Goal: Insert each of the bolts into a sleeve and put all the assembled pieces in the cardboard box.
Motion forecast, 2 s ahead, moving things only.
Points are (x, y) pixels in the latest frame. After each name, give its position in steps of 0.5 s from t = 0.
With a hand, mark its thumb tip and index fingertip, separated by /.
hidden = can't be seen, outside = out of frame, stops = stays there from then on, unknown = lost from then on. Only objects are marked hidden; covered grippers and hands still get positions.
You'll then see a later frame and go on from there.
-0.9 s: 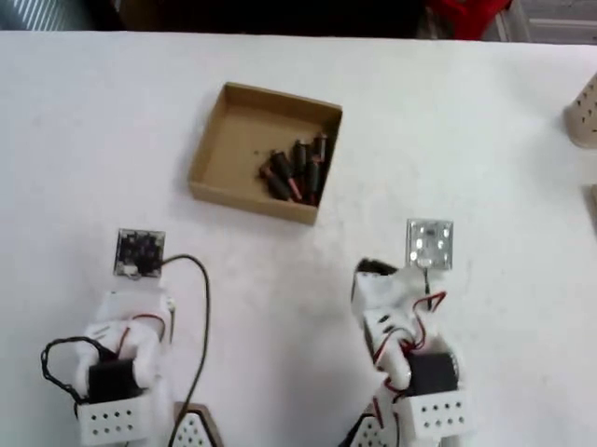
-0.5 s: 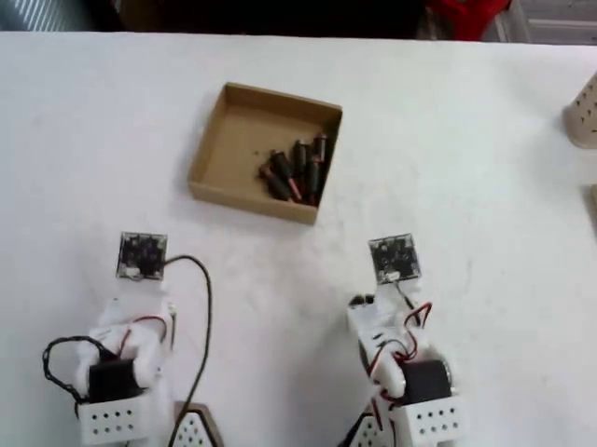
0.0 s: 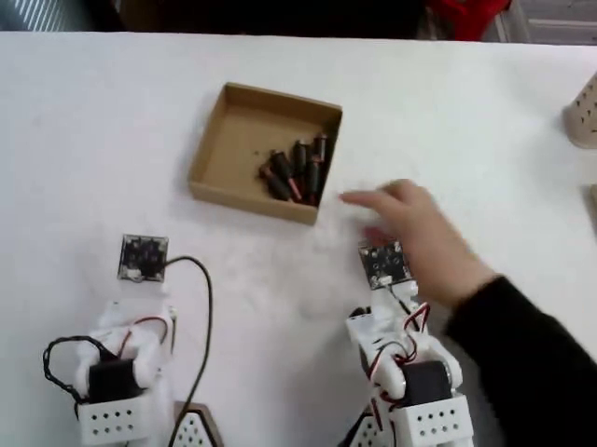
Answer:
shallow cardboard box: (267, 153) (373, 215) (430, 251) (450, 265) (450, 265)
red bolt in black sleeve: (276, 184) (360, 248) (405, 286) (420, 302) (420, 302)
red bolt in black sleeve: (285, 173) (367, 238) (414, 276) (434, 292) (434, 292)
red bolt in black sleeve: (300, 164) (380, 235) (427, 272) (449, 282) (449, 282)
red bolt in black sleeve: (313, 179) (401, 250) (453, 290) (476, 306) (476, 306)
red bolt in black sleeve: (321, 155) (402, 220) (455, 259) (482, 276) (482, 276)
human hand: (365, 232)/(340, 197) (435, 297)/(434, 266) outside outside outside

